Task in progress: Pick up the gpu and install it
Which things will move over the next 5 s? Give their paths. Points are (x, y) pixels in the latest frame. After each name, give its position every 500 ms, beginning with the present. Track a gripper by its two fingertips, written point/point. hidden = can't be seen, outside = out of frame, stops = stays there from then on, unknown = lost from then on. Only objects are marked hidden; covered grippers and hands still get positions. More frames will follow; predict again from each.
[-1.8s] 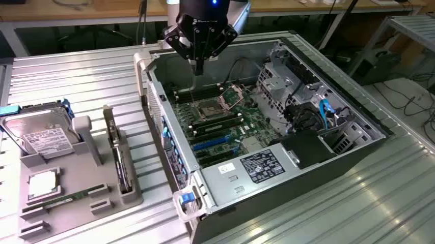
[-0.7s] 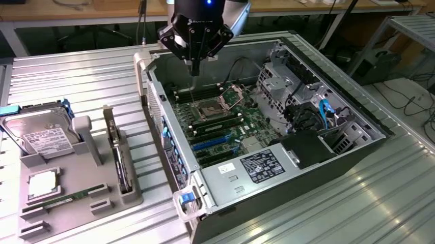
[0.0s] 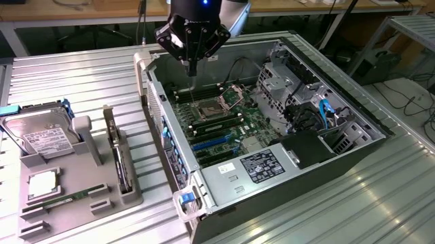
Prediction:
gripper: (191, 74)/(191, 74) (190, 74)/(190, 74) (188, 74)/(188, 74) (186, 75)/(186, 75) (183, 75)/(183, 75) (181, 76)/(181, 76) (178, 76)/(177, 76) (175, 77)/(174, 77) (172, 78)/(172, 78) (169, 80)/(169, 80) (165, 82)/(165, 82)

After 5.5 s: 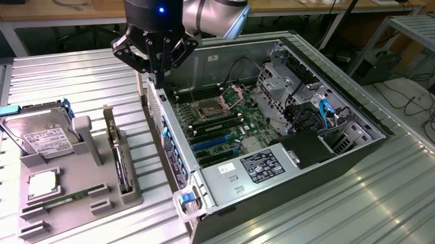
gripper: (160, 85)/(160, 86) (154, 88)/(153, 88) (149, 89)/(149, 90) (145, 91)/(144, 91) (140, 93)/(140, 93) (135, 94)/(134, 94) (129, 96)/(129, 97) (122, 98)/(121, 99) (114, 100)/(113, 100) (105, 102)/(105, 102) (99, 103)/(98, 104)

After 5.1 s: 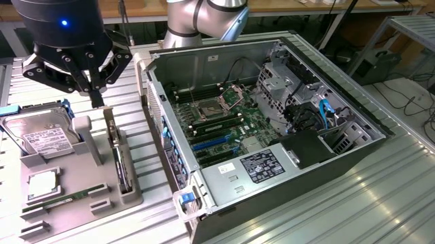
gripper: (98, 103)/(98, 104) (97, 104)/(97, 104) (97, 104)/(96, 104) (96, 104)/(96, 104) (96, 104)/(95, 104) (100, 103)/(90, 105) (109, 100)/(79, 107) (111, 100)/(77, 108) stops

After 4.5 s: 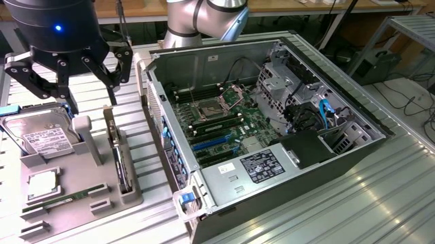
gripper: (112, 102)/(78, 110) (112, 103)/(78, 111) (112, 104)/(78, 112) (113, 106)/(79, 113) (113, 108)/(80, 116) (114, 111)/(81, 118) (115, 114)/(83, 122) (116, 119)/(85, 127) (118, 123)/(86, 130) (119, 127)/(88, 134) (120, 130)/(89, 137)

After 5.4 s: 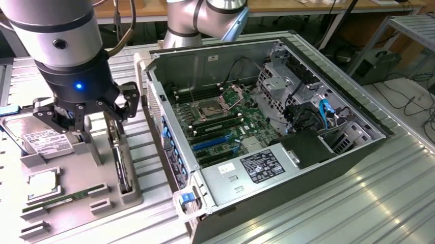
gripper: (120, 132)/(90, 140) (121, 135)/(92, 143) (122, 138)/(93, 146) (122, 139)/(94, 146) (122, 139)/(94, 146) (123, 142)/(95, 149) (124, 146)/(96, 153) (125, 149)/(98, 157) (125, 151)/(98, 158) (126, 154)/(100, 162) (127, 156)/(101, 163)

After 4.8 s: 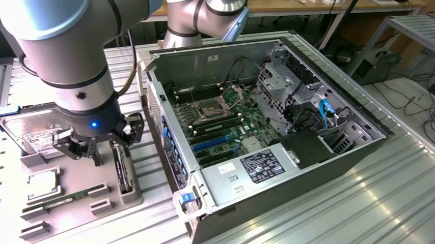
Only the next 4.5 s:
gripper: (127, 155)/(100, 163) (129, 156)/(103, 164) (131, 158)/(105, 166) (131, 160)/(106, 168) (132, 162)/(107, 170) (132, 162)/(107, 170) (132, 162)/(107, 170) (129, 164)/(111, 169) stops

